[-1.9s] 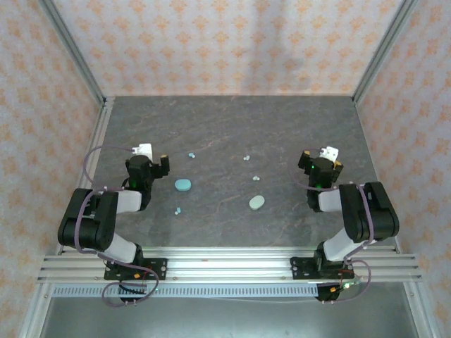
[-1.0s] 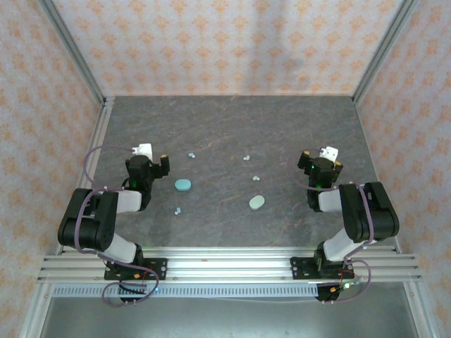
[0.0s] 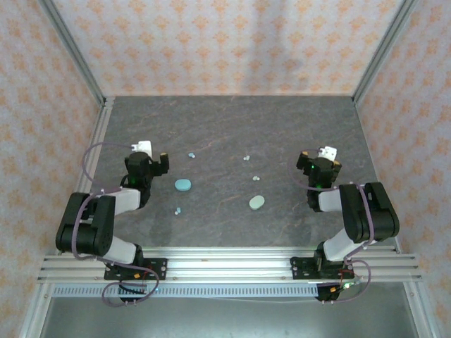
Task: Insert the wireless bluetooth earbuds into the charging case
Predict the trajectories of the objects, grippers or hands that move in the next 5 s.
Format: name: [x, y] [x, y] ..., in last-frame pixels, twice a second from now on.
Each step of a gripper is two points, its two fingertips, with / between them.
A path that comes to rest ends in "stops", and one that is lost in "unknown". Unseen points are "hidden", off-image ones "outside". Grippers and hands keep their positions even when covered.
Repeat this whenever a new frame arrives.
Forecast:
mint green charging case: [256, 203] [256, 203] [256, 203] [256, 203] [255, 204] [249, 185] [247, 176] [247, 176] [246, 175] [244, 173] [242, 171]
robot's left gripper: [137, 156]/[162, 155] [135, 147]/[161, 144] [172, 164]/[196, 169] [179, 166]/[200, 174] [180, 167]/[200, 177] [204, 173]/[217, 191] [230, 164]/[240, 184] [240, 164]/[249, 184] [246, 168]/[250, 179] [246, 166]/[251, 176] [244, 165]/[248, 174]
robot's right gripper: [308, 154]/[331, 161] [296, 128]/[321, 133] [247, 203]/[270, 194] [247, 208]/[266, 197] [249, 208]/[261, 201] [240, 188]/[253, 185] [236, 179]/[249, 176] [236, 179]/[249, 177] [237, 177]/[250, 176] [237, 174]/[256, 173] [241, 157]/[259, 158]

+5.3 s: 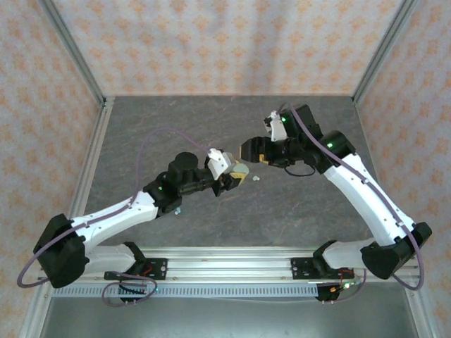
mint green charging case: [240, 170] [237, 163] [233, 155] [232, 149] [231, 145] [238, 151] stops
robot's left gripper: [239, 164]/[244, 173] [231, 152]/[236, 160] [232, 148]/[237, 156] [232, 143]/[238, 152] [224, 139]/[236, 155] [219, 142]/[228, 159] [227, 146]/[234, 161] [232, 146]/[237, 159] stops
robot's right gripper: [242, 155]/[259, 158] [234, 153]/[245, 163] [233, 150]/[236, 155] [234, 146]/[236, 150] [234, 140]/[236, 144] [241, 145]/[244, 148] stops

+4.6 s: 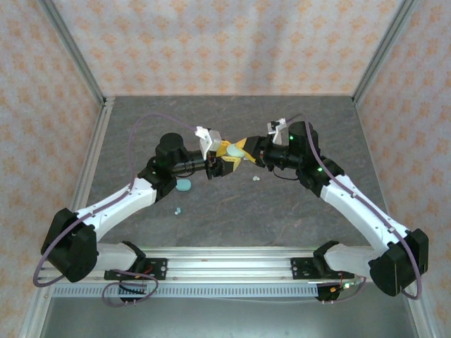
mint green charging case: [236, 151] [236, 151] [235, 151] [231, 155] [224, 162] [221, 165] stops
robot's left gripper: [235, 148]/[240, 159] [235, 147]/[240, 158] [237, 150]/[239, 155] [231, 154]/[234, 160] [222, 163]/[224, 170] [221, 166]/[223, 172] stops
robot's right gripper: [239, 146]/[241, 149] [239, 146]/[241, 150] [239, 146]/[241, 149] [242, 147]/[250, 151] [236, 162]/[245, 157] [233, 164]/[242, 158] [231, 168]/[240, 160] [227, 169]/[236, 161] stops

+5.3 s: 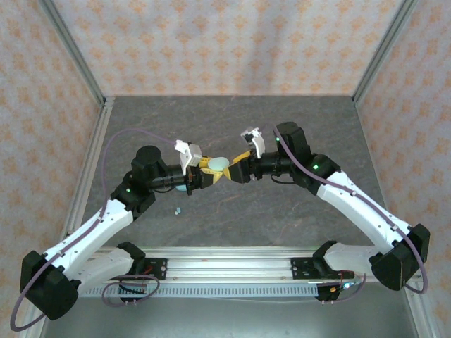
robot's right gripper: [225, 170]/[234, 162] [228, 157]/[238, 150] [229, 158]/[239, 152] [232, 157]/[243, 151] [248, 146]/[262, 149] [246, 160]/[253, 163] [246, 159]/[253, 162] [245, 158]/[251, 161] [245, 156]/[251, 159] [246, 156]/[252, 158] [248, 157]/[250, 158]

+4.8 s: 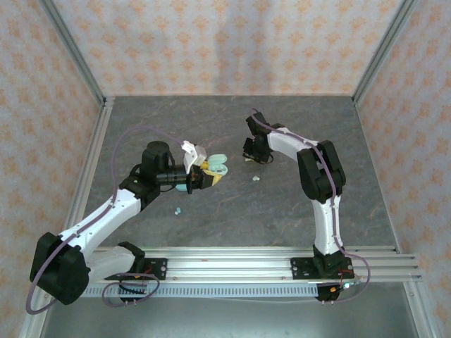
mint green earbud: [248, 160] [252, 159] hidden [230, 163] [225, 163] [220, 164] hidden hidden hidden [218, 168] [216, 169]
robot's right gripper: [247, 157]/[251, 159] [253, 159]/[254, 160] [255, 149]/[255, 148] [239, 157]/[239, 157] [225, 162]/[225, 162] [221, 161]/[222, 161] [218, 162]/[219, 162] [216, 165]/[220, 160] [214, 166]/[221, 159] [230, 149]/[237, 146] [266, 163]/[272, 166]

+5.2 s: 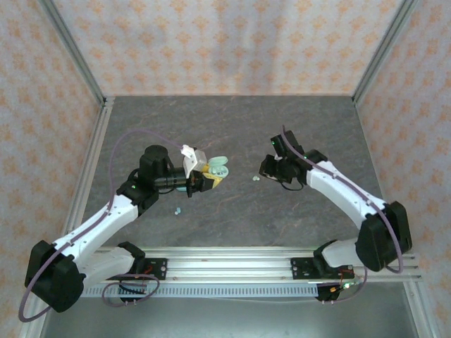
robot's right gripper: [263, 171]/[269, 173] [260, 170]/[262, 170] [261, 170]/[261, 171] [260, 181]/[260, 181] [257, 184]/[257, 184] [258, 179]/[261, 180] [252, 184]/[252, 184] [254, 181]/[254, 181] [261, 175]/[261, 175] [262, 168]/[266, 168] [251, 172]/[257, 170]

